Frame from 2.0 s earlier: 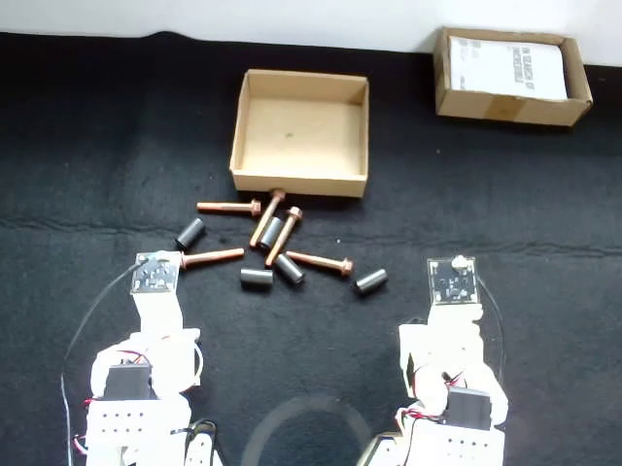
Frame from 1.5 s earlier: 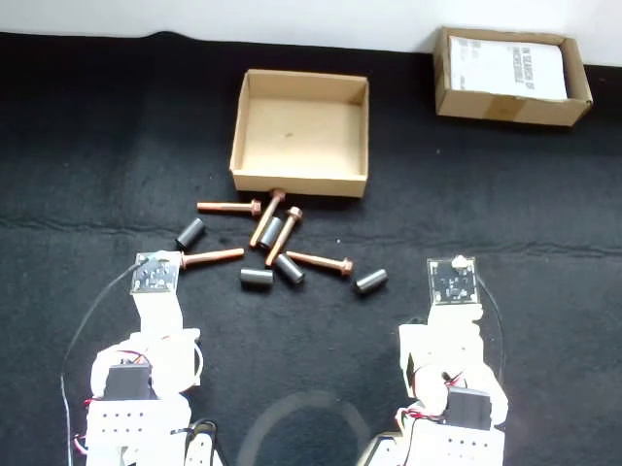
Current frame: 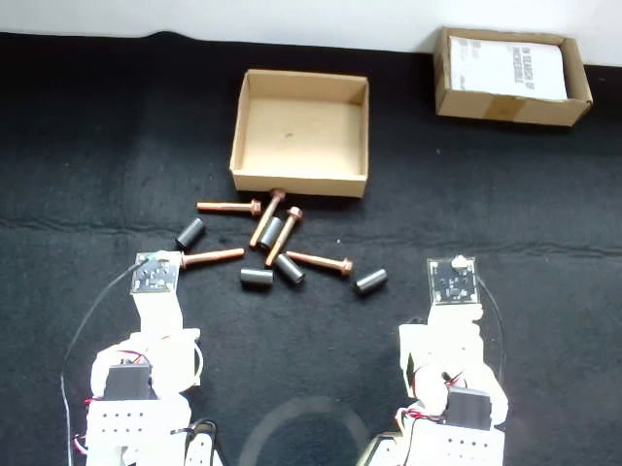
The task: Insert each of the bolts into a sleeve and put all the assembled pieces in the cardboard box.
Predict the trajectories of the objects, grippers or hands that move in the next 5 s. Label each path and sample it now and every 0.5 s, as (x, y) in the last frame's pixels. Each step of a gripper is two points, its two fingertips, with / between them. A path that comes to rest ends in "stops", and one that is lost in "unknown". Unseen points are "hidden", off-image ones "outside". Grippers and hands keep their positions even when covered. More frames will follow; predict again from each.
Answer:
left gripper: (167, 338)/(179, 338) (167, 338)/(179, 338) (167, 338)/(179, 338) (167, 338)/(179, 338) (167, 337)/(178, 337) (166, 336)/(178, 336) (156, 326)/(170, 324) (140, 312)/(179, 303) (142, 316)/(194, 302) (155, 321)/(209, 307) (164, 318)/(217, 304)
right gripper: (413, 319)/(424, 319) (413, 317)/(423, 317) (410, 306)/(421, 305) (407, 294)/(418, 293) (425, 301)/(436, 302) (443, 307)/(454, 310) (442, 309)/(455, 313) (412, 286)/(431, 295) (374, 276)/(403, 284) (357, 278)/(390, 285) (357, 285)/(391, 291)

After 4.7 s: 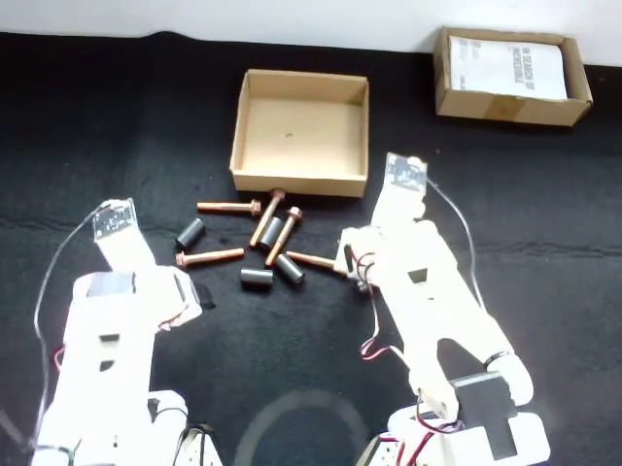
black cylindrical sleeve: (370, 282) hidden hidden hidden hidden hidden hidden hidden (524, 312) (517, 315) (522, 307)
left gripper: (160, 320)/(214, 306) (166, 317)/(219, 303) (170, 314)/(220, 301) (172, 318)/(213, 310) (172, 319)/(213, 311) (171, 280)/(218, 272) (207, 266)/(254, 272) (253, 261)/(292, 287) (283, 273)/(301, 322) (291, 258)/(297, 309) (318, 256)/(316, 302)
right gripper: (357, 280)/(391, 286) (357, 289)/(392, 294) (355, 277)/(389, 282) (358, 283)/(380, 289) (375, 286)/(395, 292) (393, 252)/(412, 260) (439, 254)/(459, 263) (501, 288)/(520, 299) (514, 305)/(533, 318) (506, 306)/(527, 319) (510, 297)/(532, 311)

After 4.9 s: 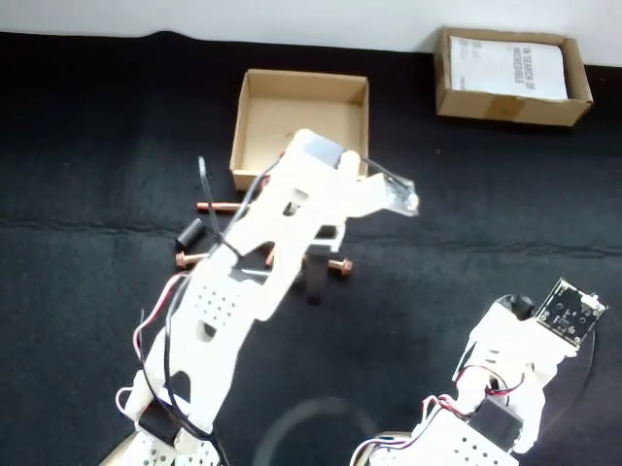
black cylindrical sleeve: (522, 308) (522, 306) (523, 303) (499, 293) (413, 260) (392, 247) (371, 238) (348, 242) (331, 244) (336, 242) (338, 236)
copper flange bolt: (322, 262) (322, 262) hidden (334, 219) hidden hidden (253, 160) (278, 161) (299, 167) (309, 194) (313, 188)
left gripper: (314, 256)/(314, 304) (332, 256)/(327, 296) (339, 245)/(337, 257) (345, 192)/(350, 204) (317, 115)/(328, 124) (272, 140)/(289, 150) (241, 160)/(262, 169) (267, 160)/(287, 166) (289, 164)/(310, 169) (298, 191)/(321, 197) (301, 182)/(328, 187)
right gripper: (510, 297)/(532, 312) (510, 295)/(532, 311) (511, 291)/(533, 307) (487, 282)/(510, 293) (401, 252)/(425, 254) (379, 239)/(403, 238) (357, 230)/(381, 226) (334, 236)/(358, 229) (317, 239)/(341, 231) (323, 236)/(346, 229) (325, 231)/(348, 221)

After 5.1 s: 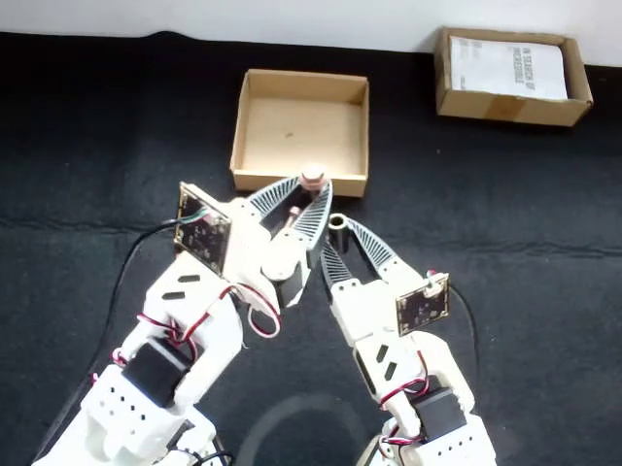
black cylindrical sleeve: (338, 234) (338, 234) (338, 234) (338, 234) (336, 241) (339, 237) (353, 231) (359, 247) (368, 237) (379, 196) (364, 152)
copper flange bolt: (313, 184) (329, 166) (327, 178) (331, 186) (331, 213) (338, 225) (353, 219) (359, 233) (368, 223) (379, 180) (364, 143)
left gripper: (301, 179)/(328, 183) (318, 159)/(343, 167) (316, 175)/(343, 180) (320, 182)/(346, 186) (320, 211)/(344, 217) (309, 217)/(361, 235) (292, 236)/(335, 254) (207, 249)/(224, 253) (134, 272)/(144, 272) (126, 291)/(136, 292) (118, 284)/(129, 283)
right gripper: (326, 230)/(348, 219) (326, 230)/(348, 219) (326, 230)/(348, 219) (327, 230)/(349, 219) (325, 235)/(347, 226) (325, 230)/(351, 223) (338, 222)/(365, 217) (345, 238)/(370, 233) (353, 227)/(380, 223) (363, 186)/(391, 182) (350, 151)/(377, 147)

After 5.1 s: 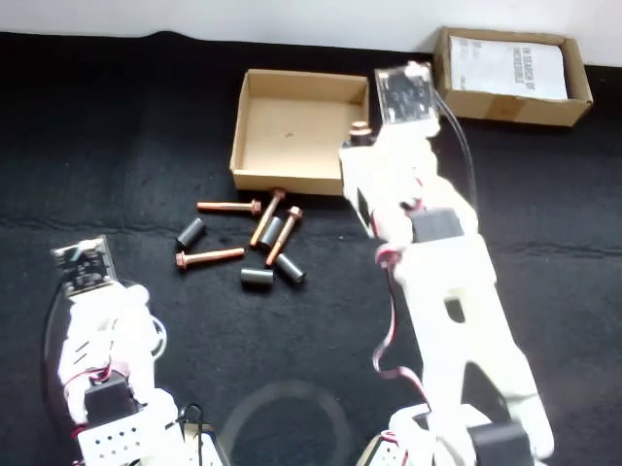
copper flange bolt: (361, 136) (356, 108) (349, 112) hidden hidden hidden (356, 149) stops
left gripper: (117, 282)/(127, 281) (99, 278)/(110, 277) stops
right gripper: (347, 144)/(373, 140) (345, 117)/(367, 114) (338, 121)/(359, 118) (334, 135)/(359, 131) (327, 148)/(356, 142) (312, 203)/(341, 194) (293, 285)/(319, 270) (280, 293)/(306, 277) (276, 284)/(301, 267) (274, 273)/(296, 258) (272, 261)/(290, 249)

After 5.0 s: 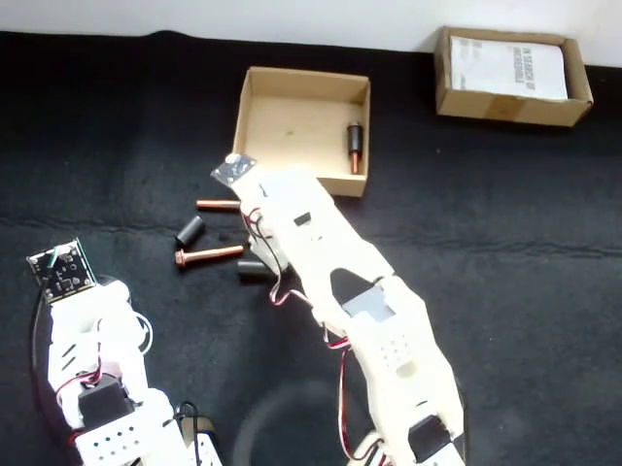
black cylindrical sleeve: hidden hidden hidden hidden hidden (502, 298) (575, 291) (605, 275) (611, 283) (615, 295) (615, 295)
left gripper: (99, 278)/(110, 277) (99, 278)/(110, 277) (99, 278)/(110, 277) (99, 278)/(110, 277) (122, 299)/(133, 297) (151, 302)/(161, 302) (183, 319)/(193, 322) (192, 306)/(203, 309) (219, 270)/(232, 274) (269, 239)/(284, 246) (276, 226)/(295, 237)
right gripper: (272, 261)/(290, 249) (265, 216)/(284, 205) (293, 194)/(312, 183) (344, 276)/(364, 264) (444, 290)/(468, 290) (489, 296)/(513, 301) (566, 278)/(588, 297) (600, 258)/(619, 283) (609, 265)/(620, 294) (615, 276)/(620, 307) (615, 276)/(620, 307)

